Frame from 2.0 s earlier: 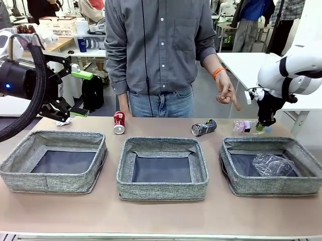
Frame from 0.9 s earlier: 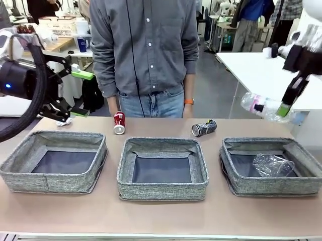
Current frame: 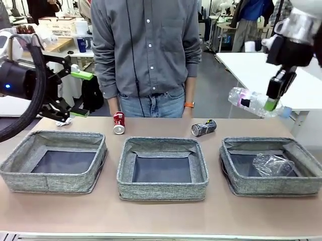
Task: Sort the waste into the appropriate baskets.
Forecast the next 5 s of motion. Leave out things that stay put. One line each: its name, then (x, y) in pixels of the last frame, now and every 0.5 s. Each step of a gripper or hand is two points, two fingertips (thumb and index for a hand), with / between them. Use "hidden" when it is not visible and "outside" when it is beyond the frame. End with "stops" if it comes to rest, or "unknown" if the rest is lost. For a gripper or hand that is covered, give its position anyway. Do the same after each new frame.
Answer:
clear plastic bottle with blue cap: (259, 103) (226, 78) (163, 65) (148, 43) (158, 47) (164, 49) stops
hand on the left: (121, 124)/(117, 130) (129, 123)/(125, 129) (132, 122)/(129, 129) (133, 122)/(130, 129) stops
hand on the right: (183, 125)/(186, 132) (188, 125)/(191, 131) (190, 125)/(193, 131) (191, 125)/(194, 131) (190, 124)/(193, 131) (190, 124)/(193, 131) (190, 123)/(193, 129) (194, 119)/(198, 127) (208, 112)/(219, 122) (219, 110)/(236, 123) (221, 112)/(240, 126)
robot's right gripper: (268, 105)/(266, 107) (243, 84)/(238, 84) (163, 71)/(157, 70) (158, 48)/(152, 48) (169, 50)/(163, 50) (172, 53)/(166, 54) stops

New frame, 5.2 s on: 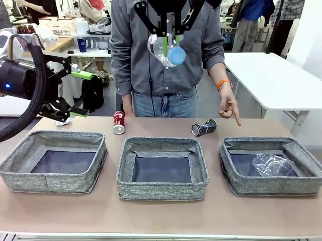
clear plastic bottle with blue cap: (166, 50) (227, 77) (264, 118) (281, 142) (251, 156) (248, 162) stops
crumpled clear plastic wrapper: (274, 166) (274, 166) (274, 166) (274, 166) (281, 166) stops
hand on the left: (135, 122)/(131, 128) (135, 122)/(131, 128) (135, 122)/(131, 128) (135, 122)/(131, 128) (135, 122)/(131, 128) (134, 122)/(130, 128) (127, 123)/(124, 129) (123, 123)/(119, 130) (121, 124)/(118, 130) (125, 123)/(122, 130) (133, 121)/(129, 127)
hand on the right: (221, 112)/(240, 126) (221, 112)/(240, 126) (221, 112)/(240, 125) (222, 111)/(241, 124) (222, 111)/(241, 124) (219, 107)/(234, 121) (198, 114)/(205, 123) (185, 121)/(188, 128) (183, 124)/(186, 131) (186, 125)/(189, 132) (191, 125)/(194, 132)
robot's right gripper: (177, 56)/(171, 56) (241, 84)/(236, 85) (290, 134)/(285, 134) (288, 149)/(282, 148) (291, 147)/(274, 145) (292, 138)/(263, 134) (281, 137)/(253, 127) (239, 106)/(225, 76) (215, 111)/(208, 76) (223, 105)/(216, 70) (223, 105)/(215, 70)

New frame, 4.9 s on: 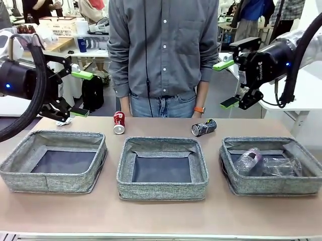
hand on the left: (132, 123)/(128, 130) (136, 112)/(133, 118) (140, 101)/(138, 107) (139, 97)/(132, 105) (135, 97)/(122, 108) stops
robot's left gripper: (93, 78)/(89, 113) (93, 78)/(89, 113) (93, 78)/(89, 113) (93, 78)/(89, 113) (93, 78)/(89, 113) (93, 78)/(89, 113) (115, 108)/(92, 125) (116, 110)/(90, 120) (116, 110)/(90, 120) (114, 111)/(88, 118) (123, 111)/(101, 118)

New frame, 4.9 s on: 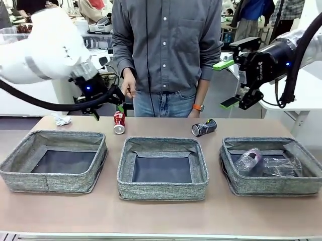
dented red soda can: (119, 123) (119, 123) (119, 123) (118, 123) (116, 123) (115, 123) (110, 121) (101, 110) (91, 103) (109, 88) (134, 70)
hand on the left: (134, 96)/(121, 106) (134, 96)/(121, 106) (134, 96)/(122, 106) (135, 96)/(122, 106) (135, 96)/(122, 106) (134, 95)/(122, 105) (132, 95)/(122, 105) (129, 103)/(126, 110) (128, 117)/(125, 123) (130, 120)/(126, 127) (132, 120)/(129, 127)
hand on the right: (188, 123)/(190, 130) (187, 123)/(190, 129) (187, 123)/(190, 129) (187, 122)/(190, 129) (187, 122)/(189, 128) (186, 122)/(189, 128) (184, 121)/(187, 128) (180, 122)/(182, 128) (178, 122)/(181, 128) (181, 122)/(184, 128) (185, 122)/(188, 128)
robot's left gripper: (123, 112)/(100, 119) (122, 114)/(102, 120) (126, 119)/(107, 124) (125, 125)/(112, 128) (119, 126)/(115, 127) (120, 124)/(114, 125) (117, 125)/(111, 125) (107, 110)/(100, 111) (95, 105)/(86, 106) (87, 110)/(77, 112) (101, 102)/(90, 104)
robot's right gripper: (223, 105)/(215, 70) (223, 105)/(215, 70) (223, 105)/(215, 70) (223, 105)/(215, 70) (223, 105)/(215, 70) (223, 105)/(215, 70) (223, 105)/(215, 70) (223, 105)/(215, 70) (223, 105)/(215, 70) (223, 105)/(215, 70) (229, 101)/(223, 66)

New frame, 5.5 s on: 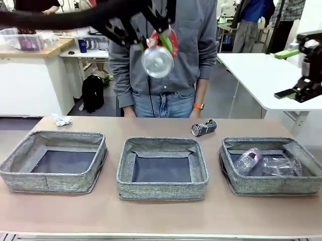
dented red soda can: (159, 52) (159, 37) (160, 39) (160, 40) (160, 40) (160, 40) (160, 40) (159, 54) (156, 89) (153, 133) (149, 153)
hand on the right: (189, 122)/(192, 129) (189, 122)/(191, 129) (188, 122)/(191, 129) (188, 122)/(190, 129) (184, 118)/(186, 125) (177, 111)/(177, 118) (172, 110)/(177, 123) (168, 110)/(177, 126) stops
robot's left gripper: (177, 47)/(161, 53) (178, 30)/(162, 37) (180, 33)/(164, 39) (180, 33)/(164, 39) (180, 33)/(164, 39) (180, 33)/(164, 39) (180, 33)/(164, 39) (180, 33)/(164, 39) (173, 80)/(159, 83) (162, 138)/(151, 140) (160, 156)/(151, 156)
robot's right gripper: (277, 95)/(275, 59) (262, 96)/(259, 60) stops

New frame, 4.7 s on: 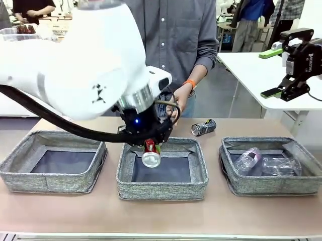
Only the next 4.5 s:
dented red soda can: (151, 152) (147, 153) (146, 152) (149, 161) (151, 166) stops
hand on the left: outside outside outside outside outside (126, 122)/(122, 129) (124, 122)/(121, 129) (124, 123)/(120, 130) (129, 123)/(126, 130) (135, 123)/(132, 130)
hand on the right: (168, 110)/(176, 126) (168, 110)/(176, 126) (167, 110)/(175, 126) (167, 109)/(175, 125) (168, 104)/(171, 116) (179, 114)/(181, 122) (183, 123)/(186, 129) (184, 124)/(187, 130) (186, 124)/(189, 131) (192, 125)/(195, 131)
robot's left gripper: (163, 152)/(153, 153) (158, 155)/(148, 156) (158, 151)/(145, 152) (164, 148)/(142, 150) (169, 145)/(139, 150) (157, 112)/(125, 123) (97, 55)/(79, 89) (40, 5)/(55, 59) (46, 14)/(57, 65) (45, 12)/(57, 64)

